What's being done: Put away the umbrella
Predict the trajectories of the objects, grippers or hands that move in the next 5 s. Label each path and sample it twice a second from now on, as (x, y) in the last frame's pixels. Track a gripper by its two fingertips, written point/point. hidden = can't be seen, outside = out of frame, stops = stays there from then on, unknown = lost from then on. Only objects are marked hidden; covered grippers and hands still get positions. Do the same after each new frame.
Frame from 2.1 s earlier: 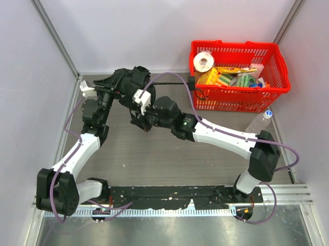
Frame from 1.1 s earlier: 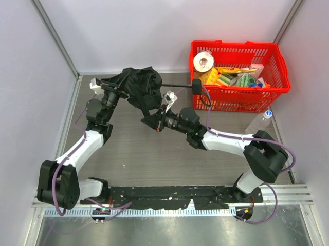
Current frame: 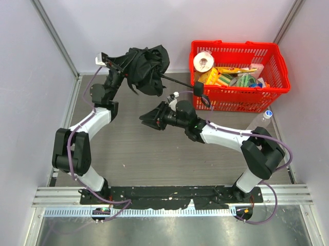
black folding umbrella: (150, 71) (151, 72) (151, 71) (152, 71) (153, 72) (154, 73) (154, 74) (154, 75) (152, 80) (153, 93) (153, 112)
robot's left gripper: (141, 54)/(136, 51) (143, 54)/(138, 51) (144, 54)/(139, 51) (144, 54)/(140, 52) (147, 56)/(143, 54) (148, 58)/(145, 56) (149, 57)/(146, 55) (148, 57)/(146, 55) (143, 61)/(139, 58) (143, 78)/(139, 74) (145, 100)/(141, 96)
robot's right gripper: (140, 118)/(142, 122) (145, 108)/(144, 117) (138, 88)/(135, 100) (130, 87)/(127, 98) (132, 84)/(128, 95) (133, 84)/(128, 95) (137, 86)/(132, 95) (139, 87)/(139, 87) (142, 98)/(142, 98) (157, 91)/(157, 91) (158, 94)/(158, 94)

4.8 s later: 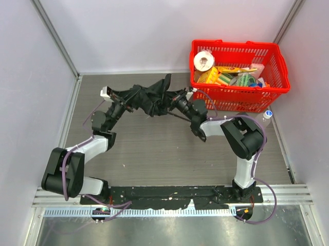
black folding umbrella: (153, 101) (153, 120) (152, 126) (150, 129) (149, 136) (147, 143) (145, 144) (143, 150) (143, 153) stops
robot's left gripper: (144, 91)/(140, 88) (143, 113)/(142, 109) (139, 120)/(139, 116) (141, 125)/(142, 120) (139, 131)/(141, 125) (140, 141)/(143, 135) (140, 143)/(143, 137) (134, 145)/(137, 139) (134, 149)/(138, 144) (136, 147)/(140, 142) (137, 150)/(141, 145)
robot's right gripper: (158, 91)/(158, 91) (160, 94)/(160, 94) (161, 100)/(161, 100) (156, 105)/(156, 105) (142, 121)/(142, 121) (141, 133)/(141, 133) (141, 137)/(141, 137) (133, 141)/(133, 141) (133, 150)/(133, 149) (135, 149)/(135, 149) (137, 155)/(137, 155)

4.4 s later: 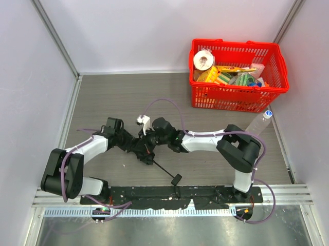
black folding umbrella: (144, 152) (143, 154) (142, 156) (141, 158) (143, 155) (143, 155) (140, 153) (141, 154) (139, 147) (128, 123) (135, 123)
robot's left gripper: (136, 147)/(139, 142) (137, 149)/(141, 144) (136, 150)/(140, 145) (134, 148)/(138, 144) (134, 146)/(138, 141) (134, 146)/(138, 141) (132, 145)/(135, 140) (129, 147)/(132, 142) (128, 146)/(130, 140) (120, 115)/(124, 112) (131, 98)/(138, 100)
robot's right gripper: (135, 149)/(135, 149) (137, 154)/(137, 154) (133, 155)/(133, 155) (132, 155)/(132, 154) (132, 147)/(132, 147) (133, 150)/(133, 149) (129, 148)/(129, 148) (126, 155)/(127, 153) (137, 166)/(140, 161) (158, 134)/(166, 128) (171, 132)/(180, 128)

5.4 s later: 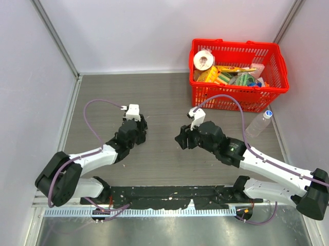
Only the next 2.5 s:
black folding umbrella: (140, 129) (131, 110) (120, 101) (119, 101) (120, 103) (122, 104)
robot's left gripper: (136, 119)/(143, 119) (124, 100)/(129, 97) (115, 97)/(118, 83) (100, 105)/(104, 89) (114, 111)/(116, 105) (149, 101)/(158, 94)
robot's right gripper: (176, 138)/(184, 133) (177, 139)/(185, 134) (178, 138)/(187, 135) (175, 140)/(183, 136) (174, 141)/(182, 137) (196, 131)/(208, 128)

